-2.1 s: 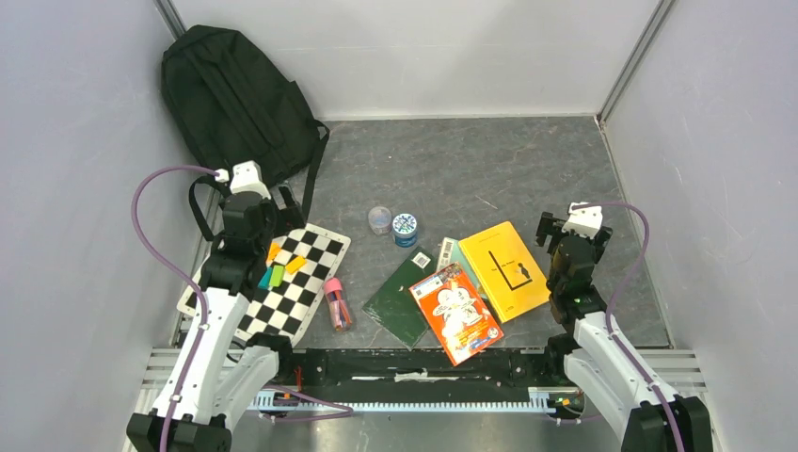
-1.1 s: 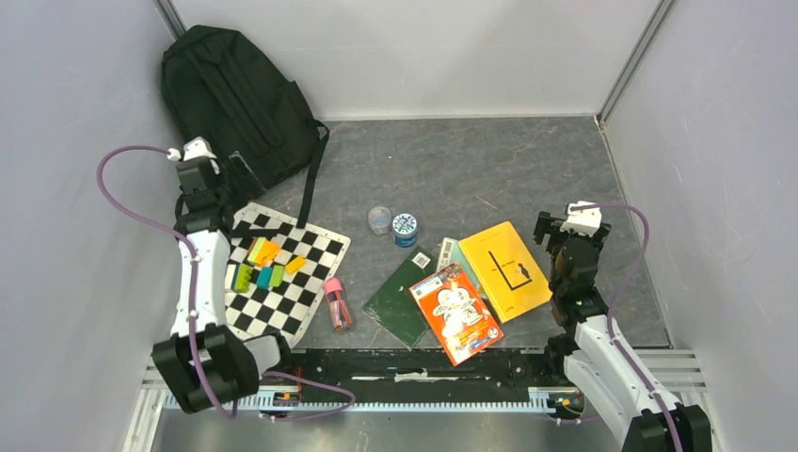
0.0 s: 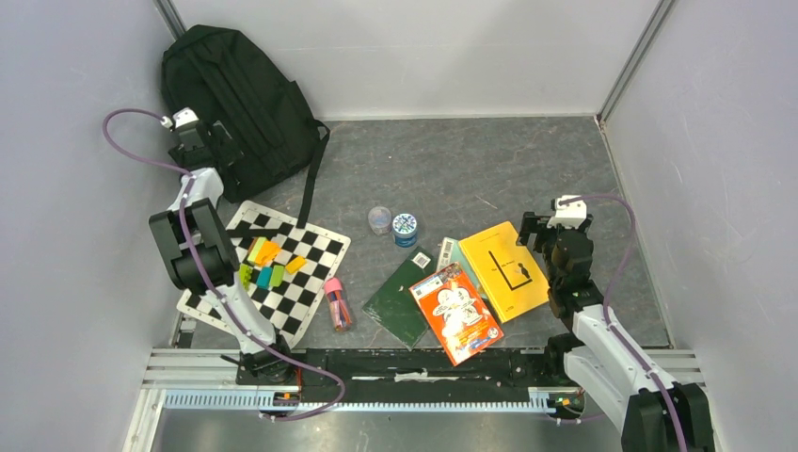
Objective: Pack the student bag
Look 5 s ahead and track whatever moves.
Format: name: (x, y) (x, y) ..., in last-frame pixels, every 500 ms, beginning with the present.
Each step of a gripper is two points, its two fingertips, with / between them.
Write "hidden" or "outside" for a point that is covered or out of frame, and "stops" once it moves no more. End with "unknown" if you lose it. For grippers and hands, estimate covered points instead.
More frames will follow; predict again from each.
black backpack: (239, 112) (241, 111) (246, 110) (286, 107) (344, 118) (375, 144) (389, 148) (387, 149) (387, 150) (379, 152) (364, 168)
robot's left gripper: (203, 168)/(230, 151) (216, 153)/(225, 149) (237, 146)/(237, 146) (296, 140)/(296, 140) (326, 164)/(326, 164) (348, 192)/(348, 192) (358, 197)/(358, 197) (357, 198)/(357, 198) (361, 198)/(361, 198) (340, 188)/(371, 208) (302, 155)/(346, 166)
robot's right gripper: (524, 218)/(561, 219) (524, 218)/(561, 218) (524, 217)/(561, 218) (522, 215)/(559, 215) (506, 202)/(540, 199) (472, 156)/(499, 155) (424, 108)/(453, 115) (421, 94)/(452, 108) (407, 73)/(442, 86) (403, 84)/(403, 84) (352, 88)/(352, 88)

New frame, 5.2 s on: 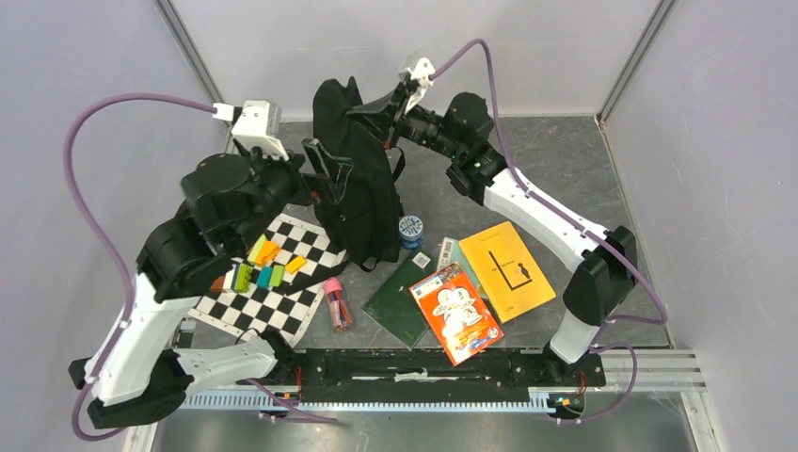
black backpack: (358, 175) (360, 183) (362, 184) (346, 170) (321, 148) (330, 140) (366, 124) (390, 129) (398, 147) stops
robot's left gripper: (307, 155)/(351, 159) (305, 143)/(334, 127) (335, 129)/(335, 129) (313, 109)/(313, 109) (290, 81)/(290, 81) (296, 83)/(296, 83) (344, 56)/(344, 56) (397, 113)/(397, 113) (384, 110)/(384, 110) (381, 112)/(381, 112) (381, 119)/(381, 119)
robot's right gripper: (349, 111)/(349, 111) (357, 131)/(357, 131) (353, 143)/(368, 113) (395, 145)/(430, 120) (318, 189)/(351, 159) (349, 131)/(349, 131) (397, 85)/(397, 85) (432, 135)/(432, 135) (435, 165)/(468, 147) (463, 184)/(479, 176) (460, 190)/(467, 186)

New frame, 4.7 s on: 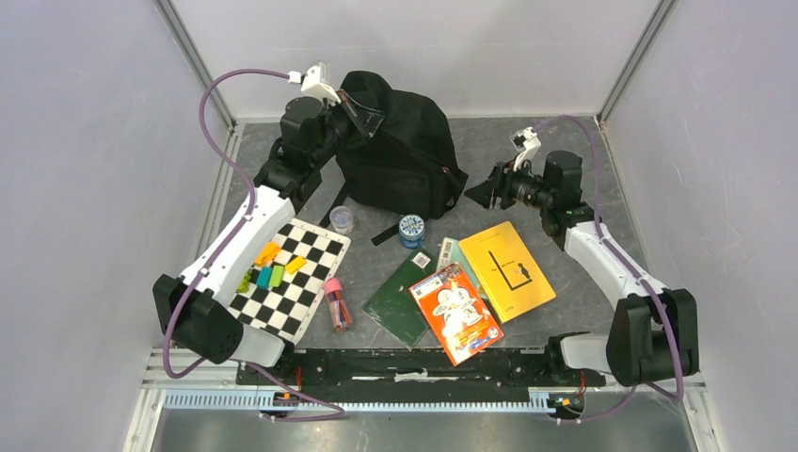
robot's left gripper: (381, 114)/(381, 114) (381, 120)/(381, 120) (380, 121)/(380, 121) (380, 122)/(380, 122) (379, 122)/(379, 122) (379, 122)/(379, 122) (378, 124)/(378, 124) (385, 126)/(385, 126) (385, 124)/(385, 124) (384, 121)/(387, 120) (353, 128)/(388, 134)
robot's right gripper: (465, 192)/(477, 186) (457, 191)/(464, 188) (454, 185)/(459, 183) (455, 181)/(458, 180) (456, 187)/(459, 186) (457, 180)/(457, 180) (461, 175)/(461, 175) (450, 165)/(450, 165) (423, 143)/(423, 143) (404, 135)/(404, 135) (404, 131)/(404, 131)

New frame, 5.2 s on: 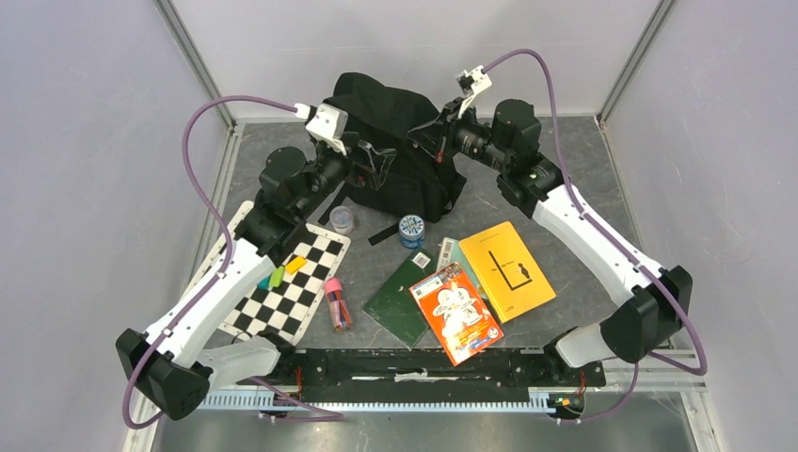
robot's left gripper: (361, 134)/(395, 149) (382, 142)/(413, 167) (398, 171)/(431, 185) (409, 177)/(438, 174) (424, 169)/(430, 168) (426, 164)/(426, 164) (427, 161)/(427, 161) (415, 148)/(415, 148) (405, 141)/(405, 141) (405, 157)/(417, 159) (407, 171)/(424, 178)
robot's right gripper: (409, 132)/(409, 132) (431, 137)/(456, 125) (467, 163)/(496, 157) (481, 169)/(512, 163) (480, 174)/(512, 169) (471, 189)/(500, 178) (438, 192)/(463, 167) (417, 179)/(440, 153) (420, 156)/(426, 150) stops

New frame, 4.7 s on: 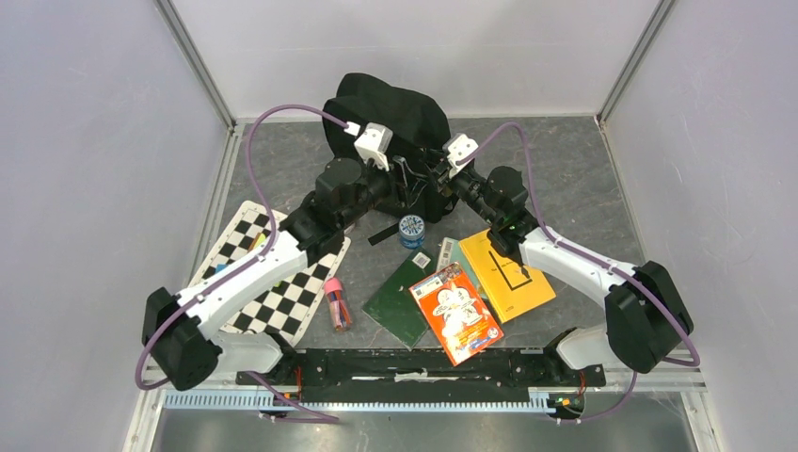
robot's left gripper: (408, 171)/(427, 177) (410, 167)/(427, 175) (416, 161)/(431, 169) (428, 169)/(428, 169) (429, 154)/(429, 154) (400, 135)/(400, 135) (393, 129)/(393, 129) (373, 120)/(373, 120) (322, 102)/(322, 102) (318, 103)/(318, 103) (324, 111)/(324, 111)
robot's right gripper: (421, 158)/(429, 151) (421, 158)/(429, 151) (421, 158)/(429, 151) (421, 159)/(429, 152) (426, 158)/(428, 156) (425, 157)/(425, 157) (430, 157)/(430, 157) (437, 158)/(437, 158) (441, 157)/(441, 157) (427, 172)/(448, 155) (411, 157)/(430, 130)

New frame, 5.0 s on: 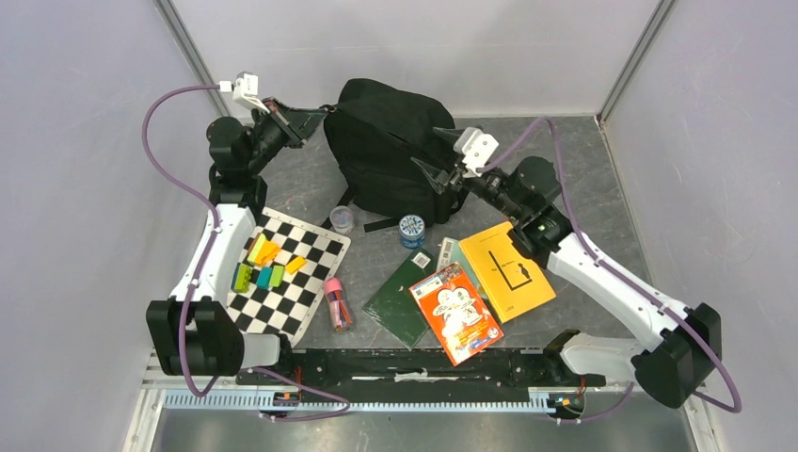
robot's left gripper: (324, 111)/(324, 111) (328, 122)/(328, 122) (329, 122)/(329, 122) (329, 123)/(329, 123) (329, 123)/(329, 123) (315, 127)/(315, 127) (318, 167)/(318, 167) (311, 173)/(330, 159) (317, 128)/(345, 130) (319, 144)/(349, 146) (314, 164)/(341, 155)
robot's right gripper: (412, 157)/(431, 131) (377, 158)/(387, 136) (382, 149)/(392, 133) (384, 145)/(396, 127) (383, 131)/(387, 125) (397, 122)/(397, 122) (403, 120)/(403, 120) (403, 127)/(403, 127) (405, 168)/(405, 168) (398, 199)/(407, 183) (408, 180)/(435, 148)

